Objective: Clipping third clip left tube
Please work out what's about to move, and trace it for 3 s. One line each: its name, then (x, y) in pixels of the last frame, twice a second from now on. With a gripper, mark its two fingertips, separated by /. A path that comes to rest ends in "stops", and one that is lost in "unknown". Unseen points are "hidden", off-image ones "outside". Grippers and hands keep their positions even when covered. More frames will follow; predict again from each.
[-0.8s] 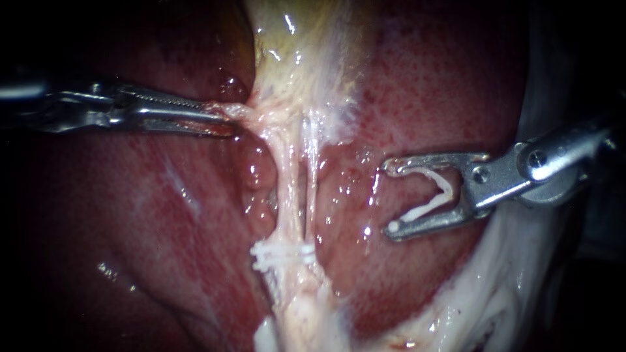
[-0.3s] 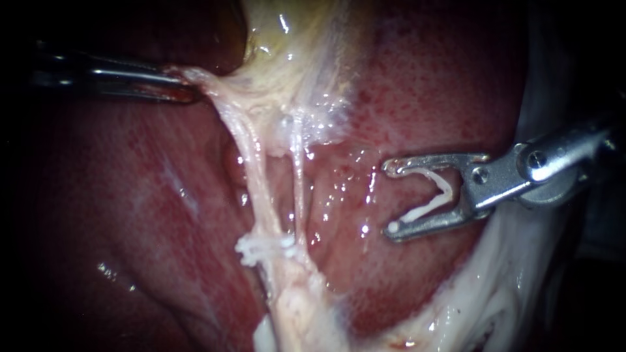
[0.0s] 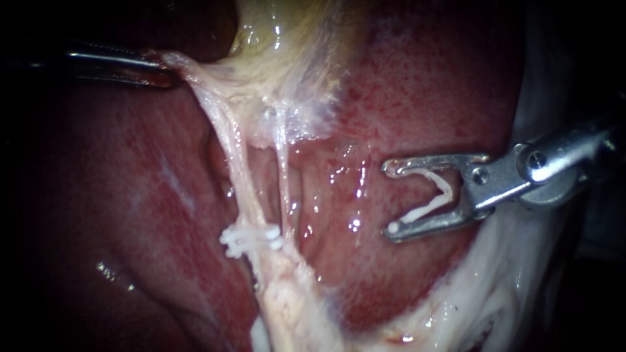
white surgical clip: (424, 196) (350, 217) (290, 210) (293, 203) (259, 203) (239, 196) (235, 180)
right gripper: (384, 166)/(386, 234) (316, 190)/(308, 255) (263, 190)/(248, 241) (266, 185)/(255, 233) (228, 183)/(218, 230) (206, 180)/(197, 218) (200, 172)/(194, 192)

